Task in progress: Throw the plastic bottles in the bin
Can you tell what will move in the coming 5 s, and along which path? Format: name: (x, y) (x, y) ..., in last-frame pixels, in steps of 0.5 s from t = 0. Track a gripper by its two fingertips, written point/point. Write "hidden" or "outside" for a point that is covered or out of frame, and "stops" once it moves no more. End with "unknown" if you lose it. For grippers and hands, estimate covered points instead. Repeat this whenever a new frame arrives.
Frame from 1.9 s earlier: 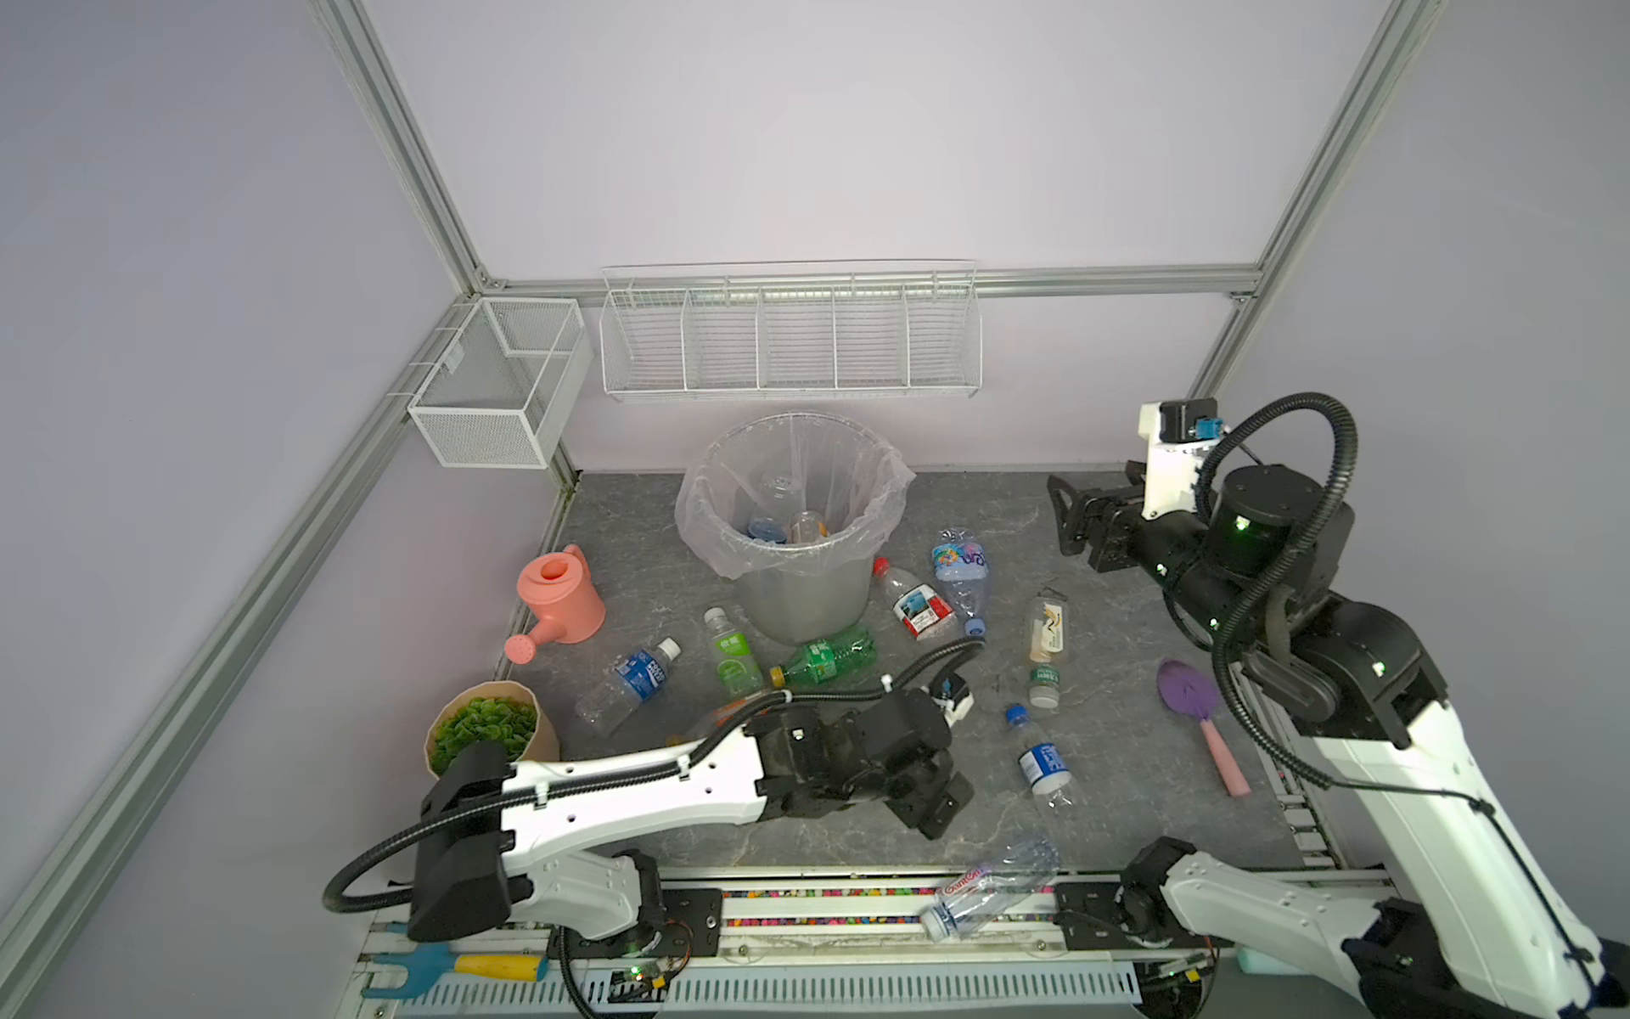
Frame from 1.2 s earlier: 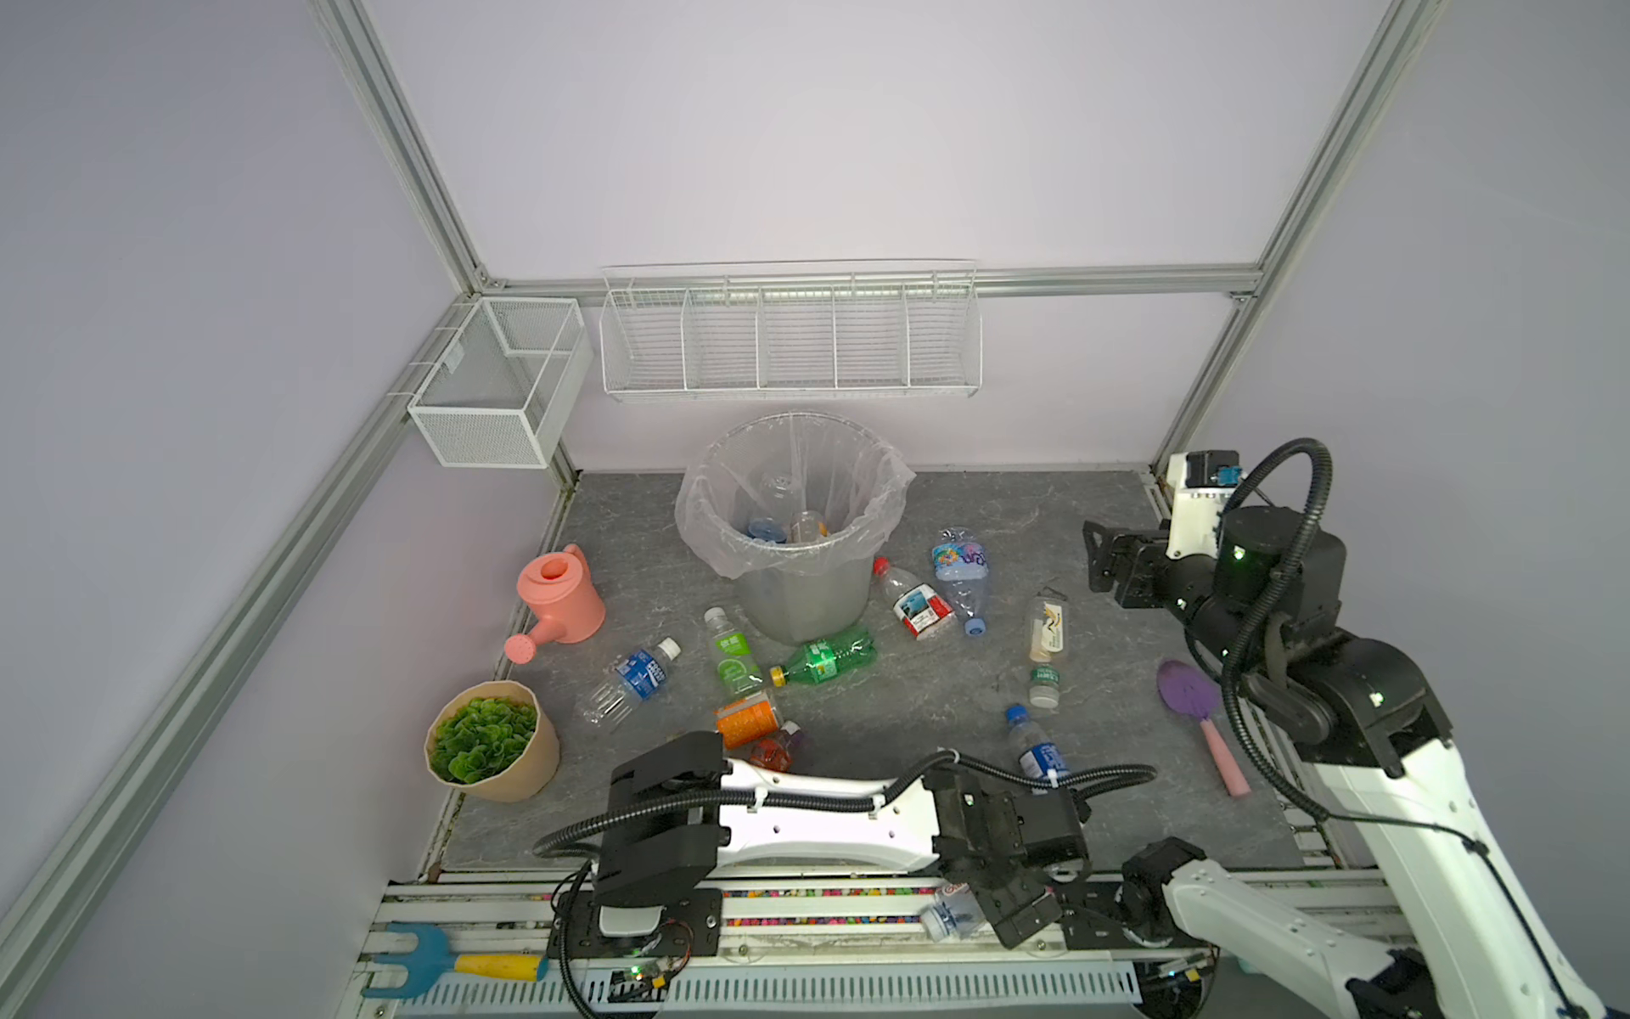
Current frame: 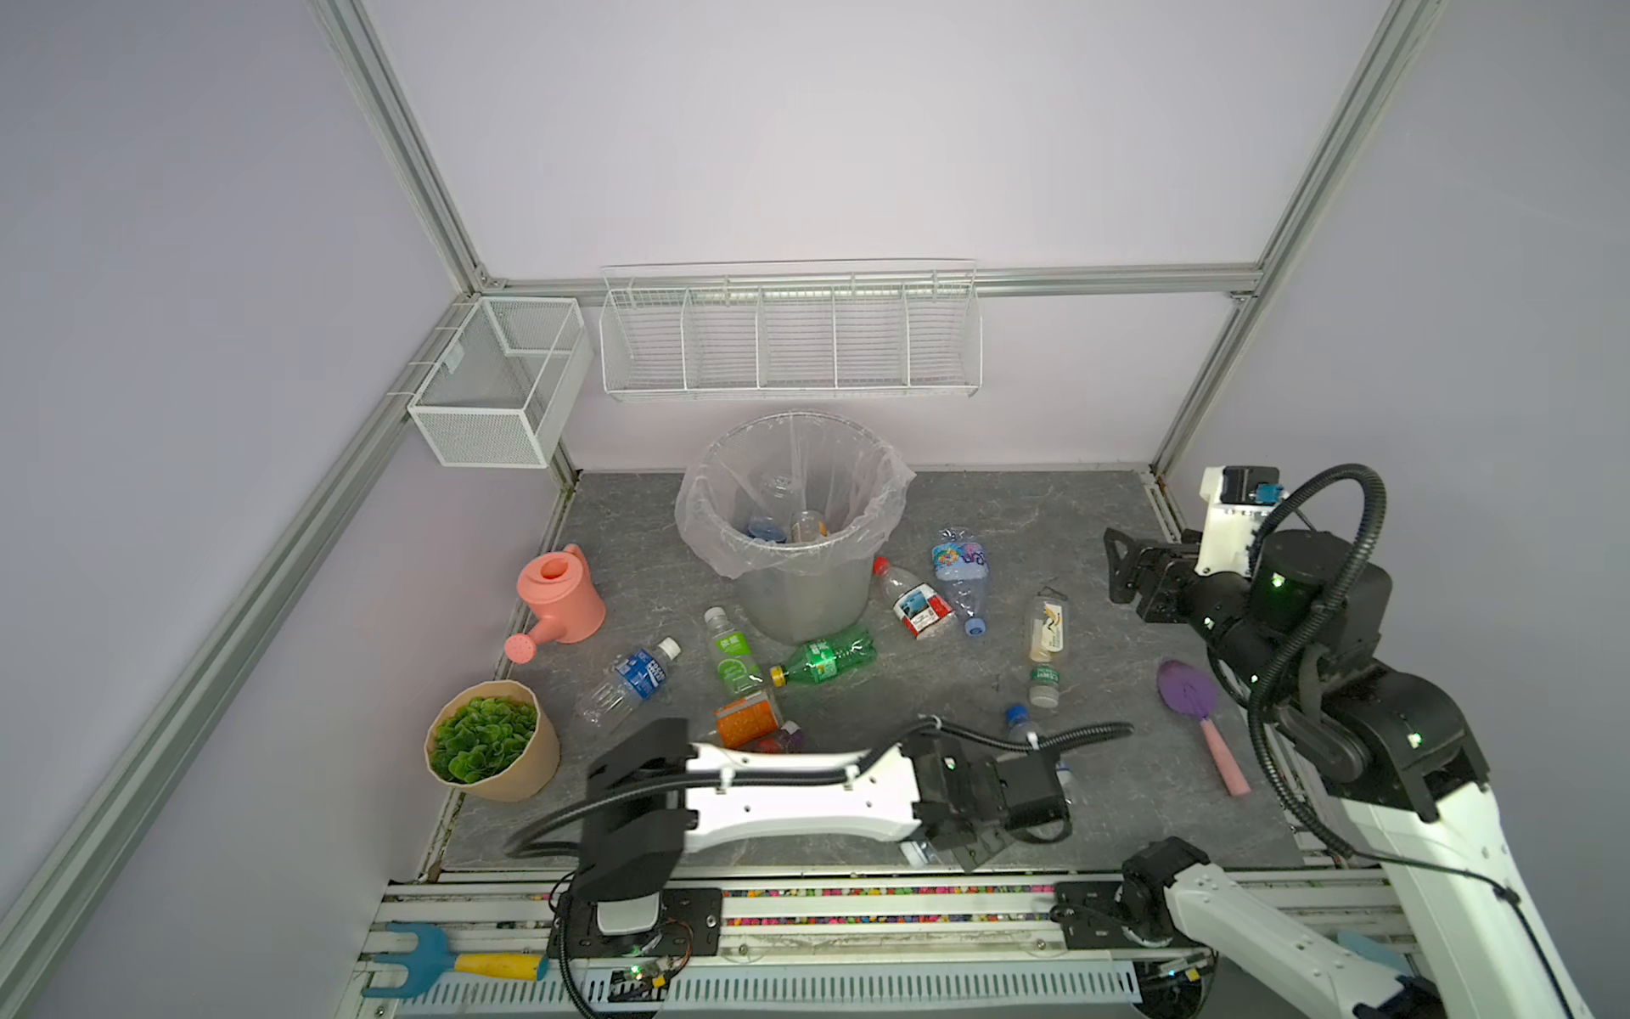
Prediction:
clear plastic bottle: (963, 828) (894, 696) (826, 563) (784, 508) (808, 516) stops
robot's left gripper: (964, 797)/(979, 822) (819, 540)/(849, 550) (718, 413)/(750, 411) (722, 387)/(809, 388) (644, 409)/(739, 418) (659, 510)/(741, 528) (652, 577)/(730, 592) (623, 626)/(699, 625) (608, 641)/(686, 633) stops
robot's right gripper: (1119, 533)/(1192, 538) (1108, 558)/(1178, 564) (1093, 587)/(1158, 594) (1100, 594)/(1165, 602) (1081, 596)/(1144, 599) (1012, 600)/(1061, 580) (942, 623)/(983, 583) (864, 653)/(907, 610) (814, 666)/(870, 637) (762, 728)/(824, 708) (735, 775)/(799, 764)

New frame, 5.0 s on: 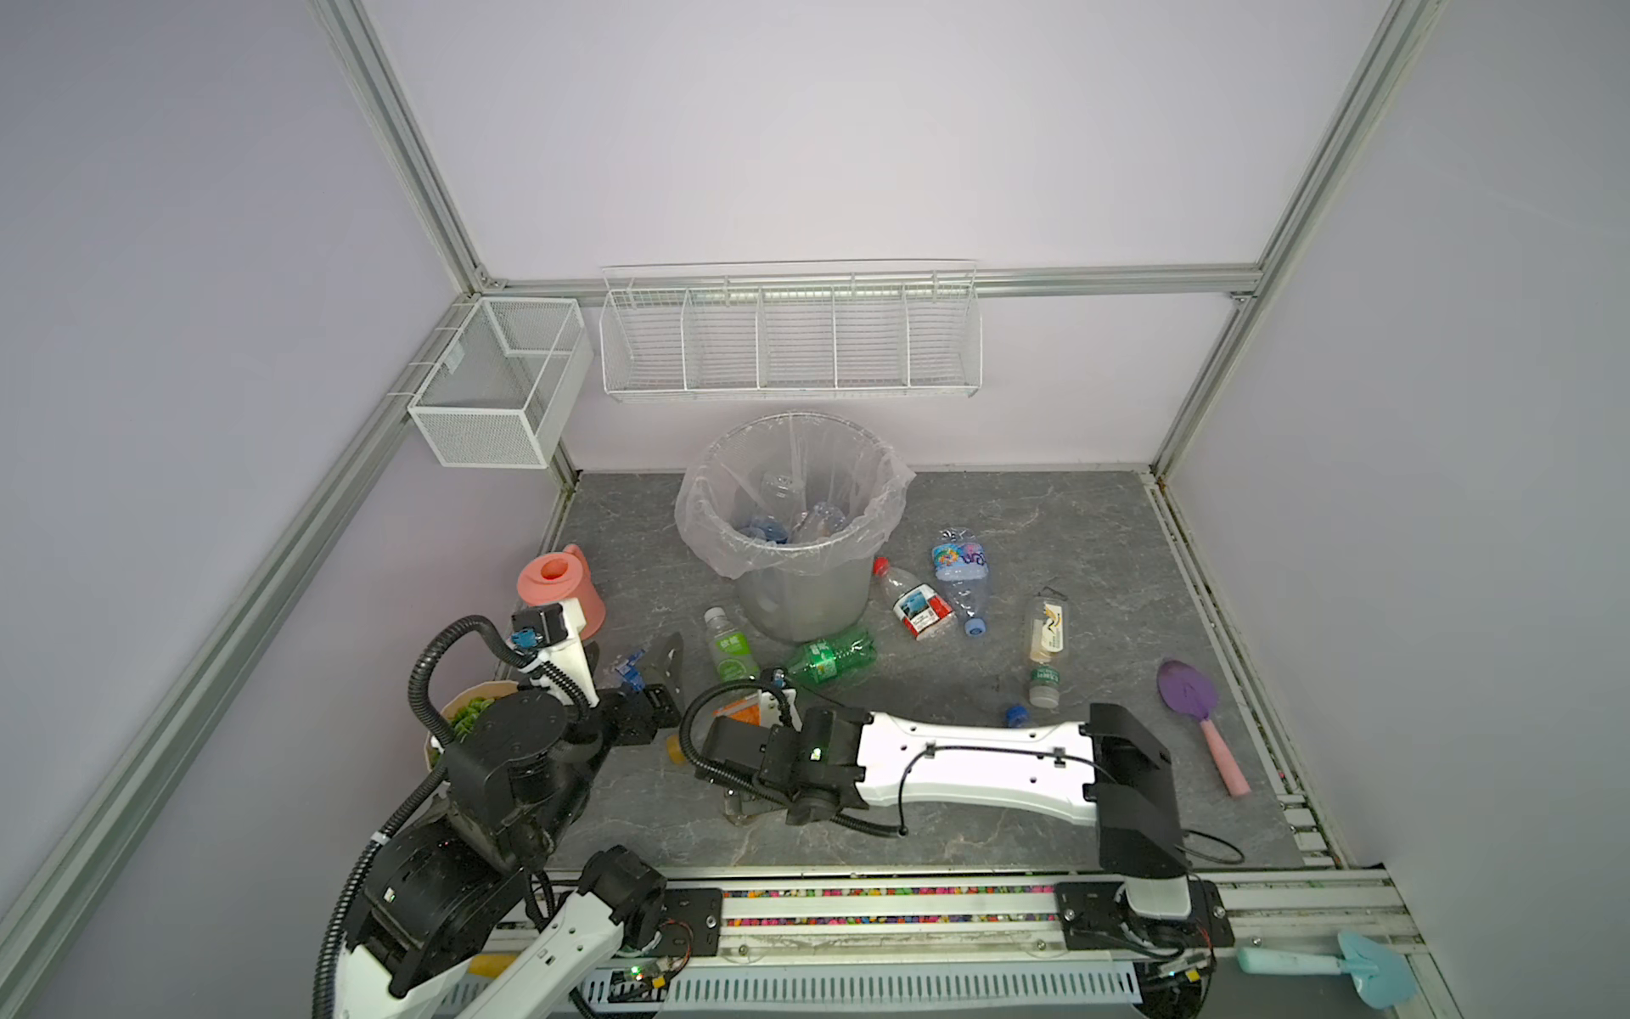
round bottle with red label: (759, 774) (759, 774) hidden hidden (785, 765) (815, 754) (890, 680) (999, 501) (972, 359) (848, 405) (814, 509)
robot's left gripper: (600, 647)/(678, 638) (597, 649)/(676, 640) (595, 652)/(674, 644) (594, 654)/(672, 646) (593, 656)/(671, 647) (591, 654)/(670, 645) (600, 649)/(678, 642) (637, 651)/(710, 646) stops
robot's right gripper: (735, 775)/(799, 764) (728, 781)/(793, 774) (711, 784)/(776, 779) (729, 798)/(791, 793) (762, 801)/(820, 798) (796, 794)/(842, 790) (857, 728)/(910, 722) (972, 566)/(1035, 559) (919, 418)/(983, 405) (815, 452)/(887, 433) (851, 456)/(918, 437)

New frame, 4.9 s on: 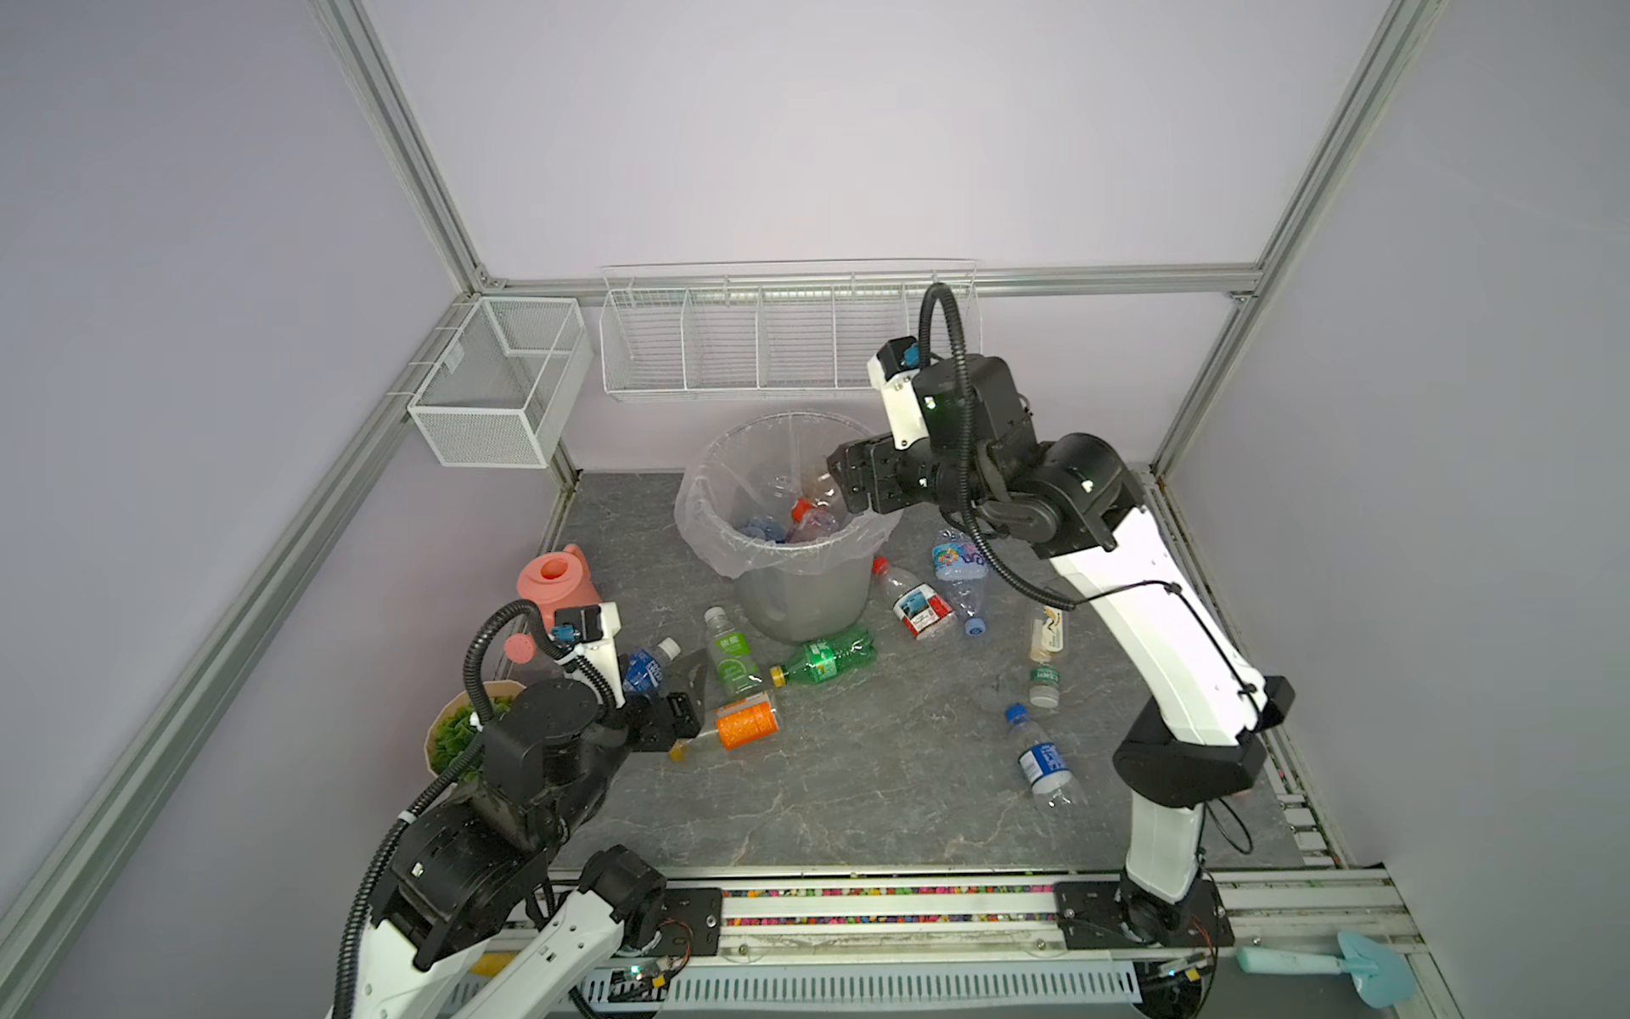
bottle with orange label: (726, 729) (726, 729) (726, 729) hidden hidden hidden (733, 757) (731, 777) (733, 795) (733, 808) (727, 816)
robot's left gripper: (630, 660)/(704, 655) (665, 659)/(738, 657) (688, 691)/(759, 683) (706, 723)/(772, 711) (716, 716)/(781, 706) (741, 721)/(802, 716) (735, 708)/(801, 705) (733, 729)/(797, 726) (740, 757)/(803, 754) (707, 693)/(769, 676) (648, 651)/(712, 624)
robot's right gripper: (834, 460)/(901, 441) (900, 469)/(969, 449) (947, 511)/(1014, 488) (980, 547)/(1045, 524) (986, 573)/(1049, 553) (992, 584)/(1054, 565) (987, 616)/(1041, 593) (992, 632)/(1040, 599) (944, 656)/(990, 618) (848, 780)/(878, 721) (714, 881)/(744, 814)

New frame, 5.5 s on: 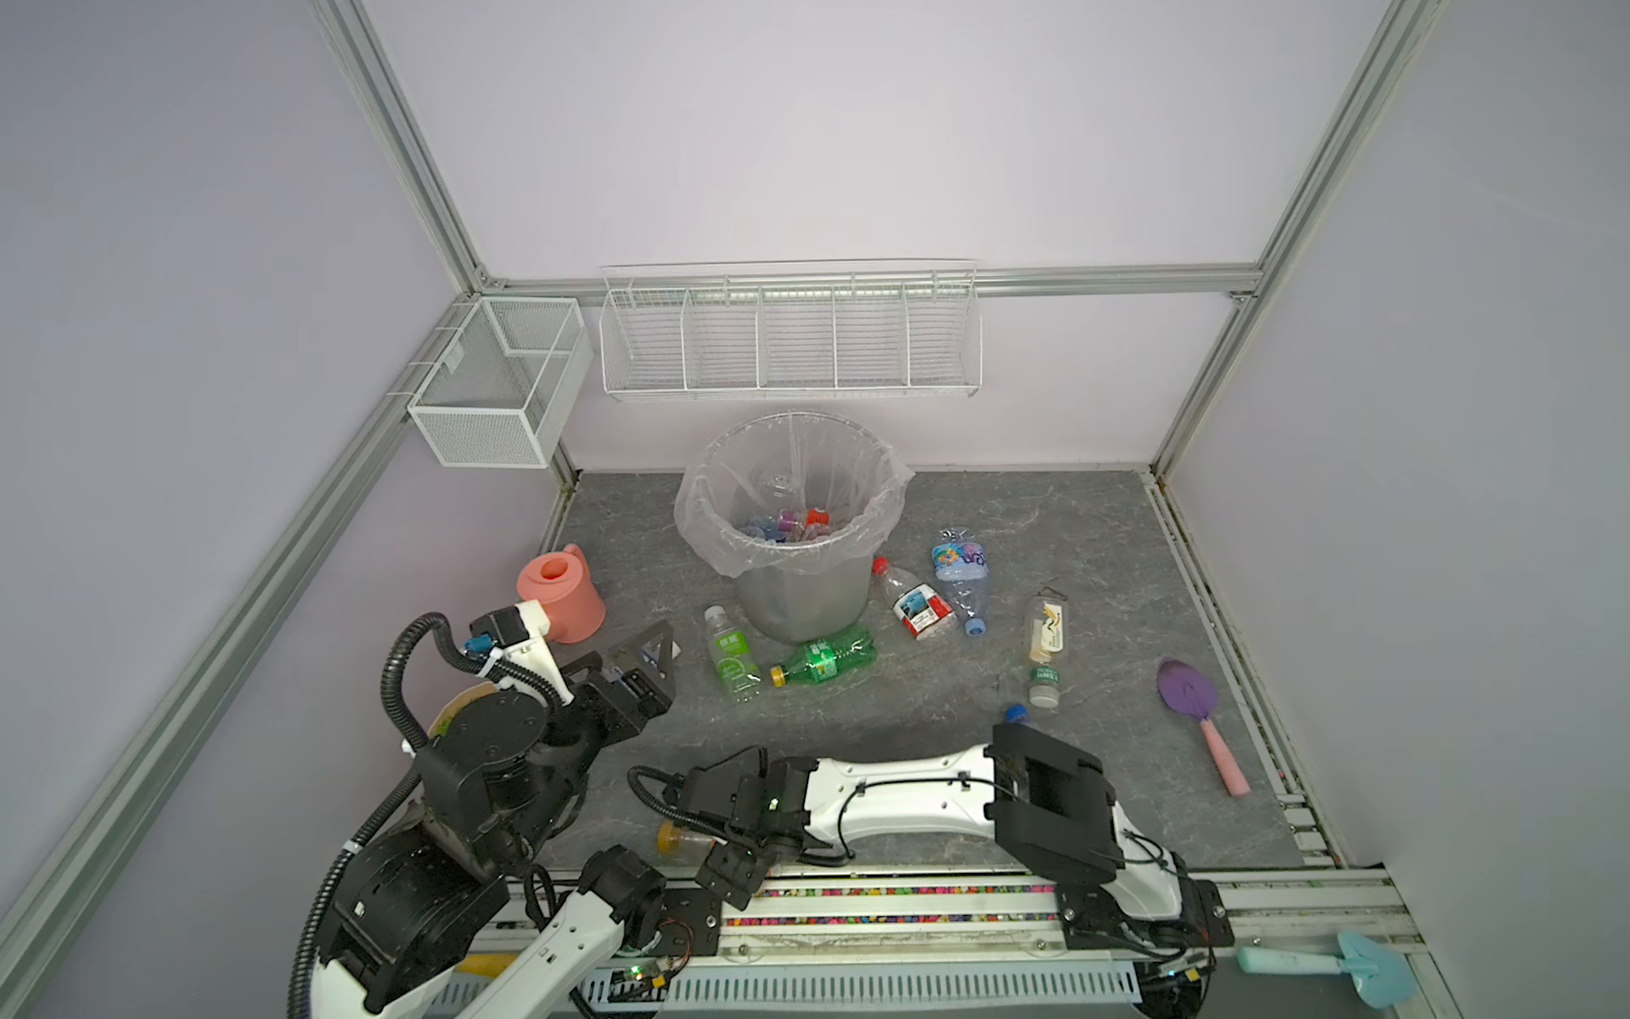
bottle with orange label: (721, 825) (731, 817) (794, 674) (882, 517) (832, 479) (817, 477) (838, 522) (838, 522) (838, 522) (842, 509) (846, 499)
robot's left gripper: (601, 656)/(667, 626) (600, 658)/(667, 629) (614, 664)/(682, 636) (643, 677)/(709, 653) (660, 687)/(721, 666) (659, 688)/(720, 667) (682, 680)/(745, 665) (739, 666)/(802, 658) (769, 665)/(829, 662) (791, 663)/(848, 665) (813, 680)/(865, 691)
robot's right gripper: (716, 878)/(750, 814) (736, 853)/(756, 818) (773, 722)/(801, 684) (908, 544)/(952, 504) (824, 446)/(864, 416) (803, 495)/(861, 453) (880, 491)/(947, 444) (934, 564)/(995, 517) (975, 614)/(1036, 574) (984, 636)/(1044, 599) (997, 641)/(1057, 604)

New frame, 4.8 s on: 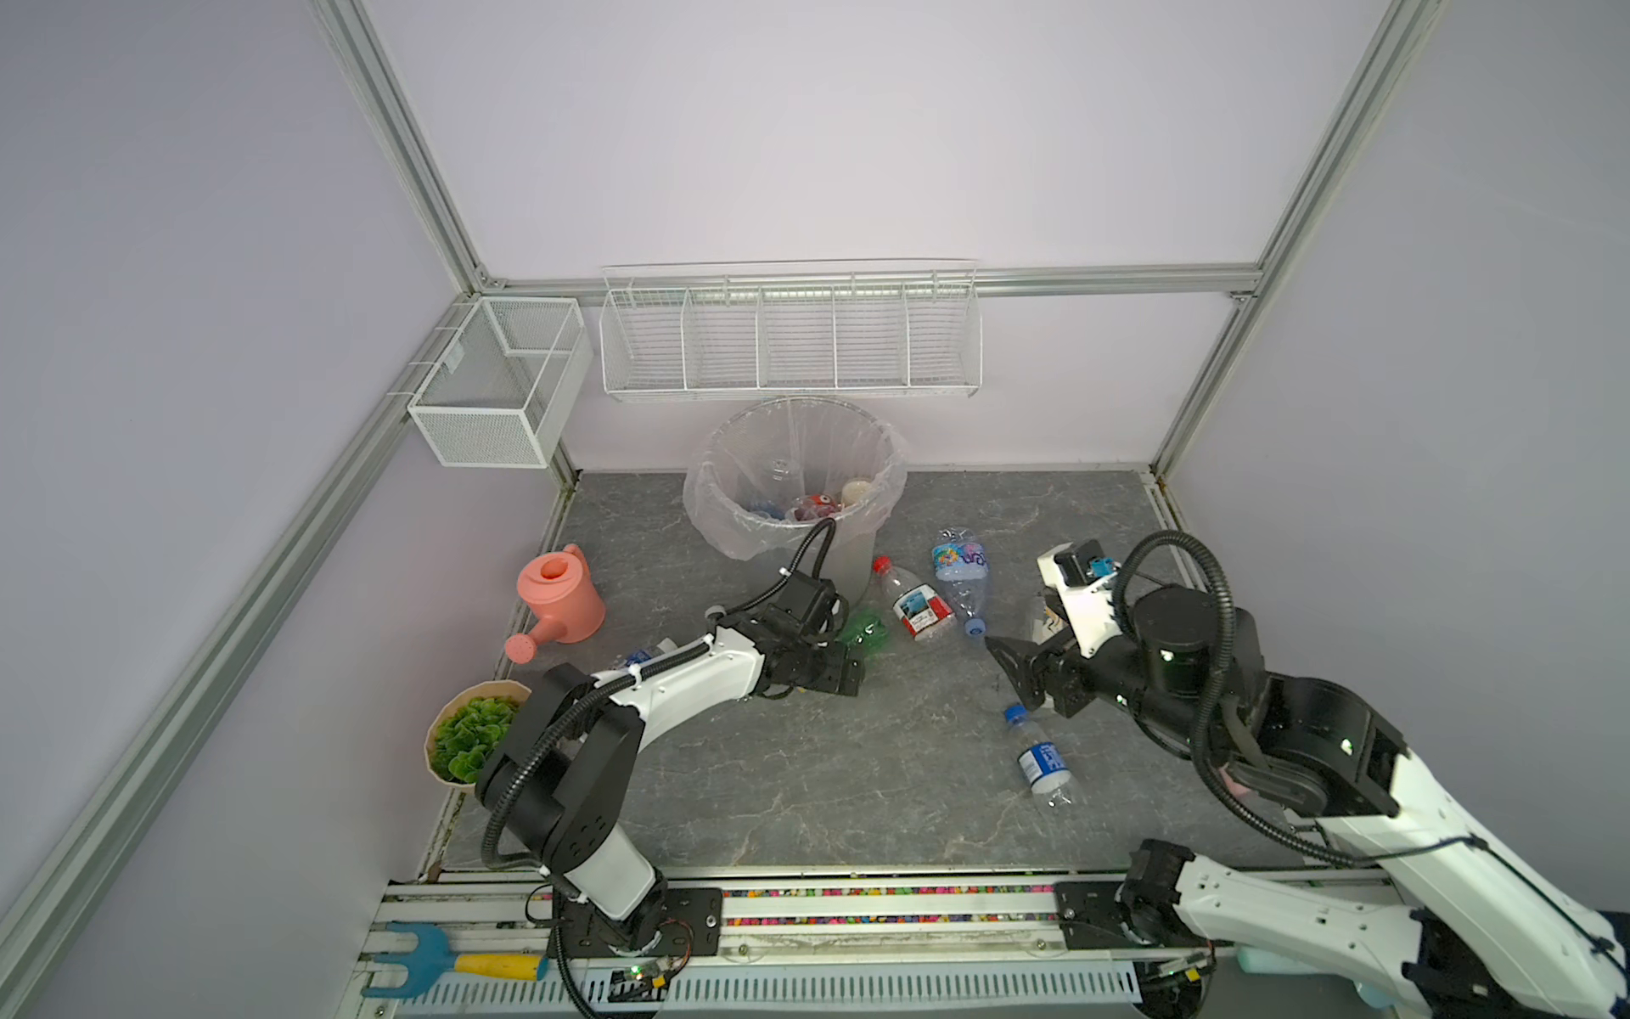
green soda bottle: (848, 642) (853, 643) (858, 644) (865, 641) (873, 613) (788, 515) (704, 420) (727, 384) (768, 441) (782, 499) (782, 499)
robot's left gripper: (807, 668)/(862, 676) (812, 682)/(858, 692) (822, 688)/(869, 701) (835, 696)/(852, 700) (843, 670)/(862, 676) (802, 579)/(825, 586) (677, 485)/(706, 490) (713, 442)/(738, 443) (713, 441)/(790, 446) (643, 472)/(731, 469) (656, 606)/(733, 591)
robot's right gripper: (991, 641)/(1050, 604) (1005, 643)/(1065, 608) (1013, 643)/(1073, 609) (1027, 645)/(1088, 611) (1042, 644)/(1105, 613) (1063, 641)/(1129, 616) (1058, 640)/(1124, 616) (1054, 641)/(1120, 616) (1057, 642)/(1122, 618) (1056, 643)/(1121, 618) (1041, 642)/(1107, 618)

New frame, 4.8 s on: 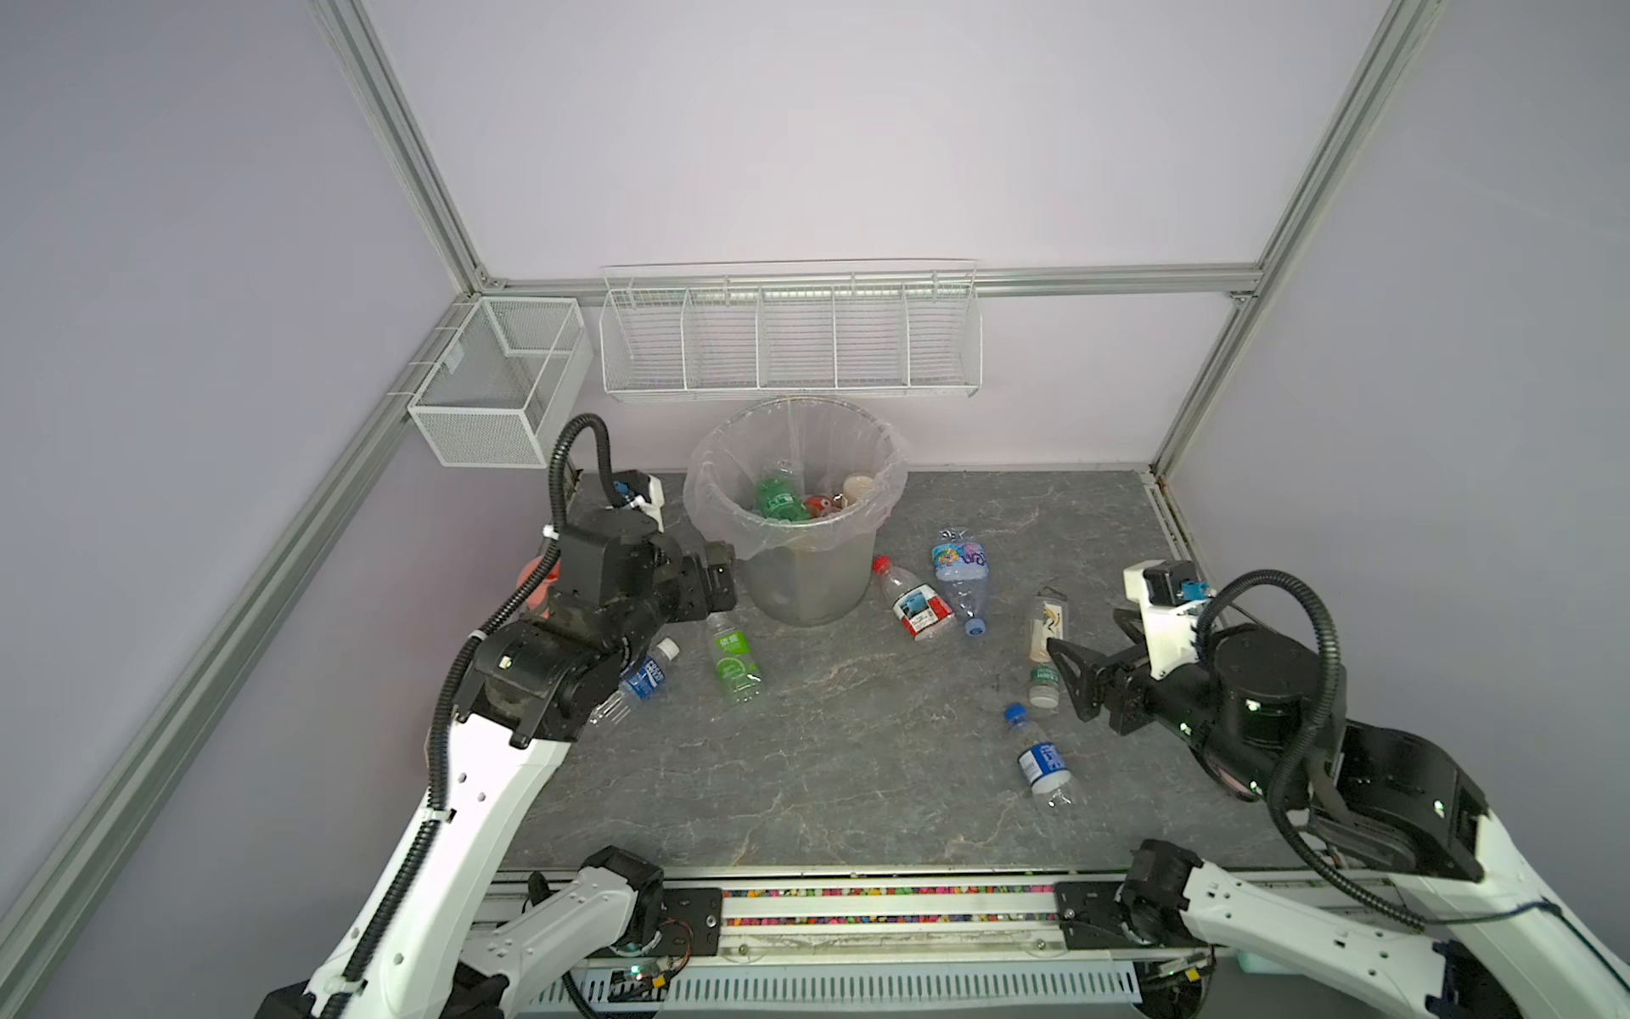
bottle with lime green label: (733, 652) (733, 652) (733, 652) (733, 652) hidden (700, 606) (604, 494) (597, 416) (688, 367) (738, 394) (773, 437)
robot's left gripper: (649, 563)/(729, 554) (668, 638)/(740, 619) (690, 657)/(755, 637) (701, 676)/(759, 657) (715, 687)/(755, 674) (693, 646)/(716, 637) (618, 539)/(645, 527) (604, 461)/(635, 453) (692, 415)/(720, 410) (724, 437)/(792, 432) (633, 432)/(716, 422)
robot's right gripper: (1052, 643)/(1117, 618) (1028, 640)/(1095, 618) (1016, 645)/(1080, 629) (1021, 648)/(1083, 638) (1020, 655)/(1081, 646) (1025, 654)/(1086, 646) (1024, 656)/(1084, 648) (1012, 671)/(1069, 665) stops

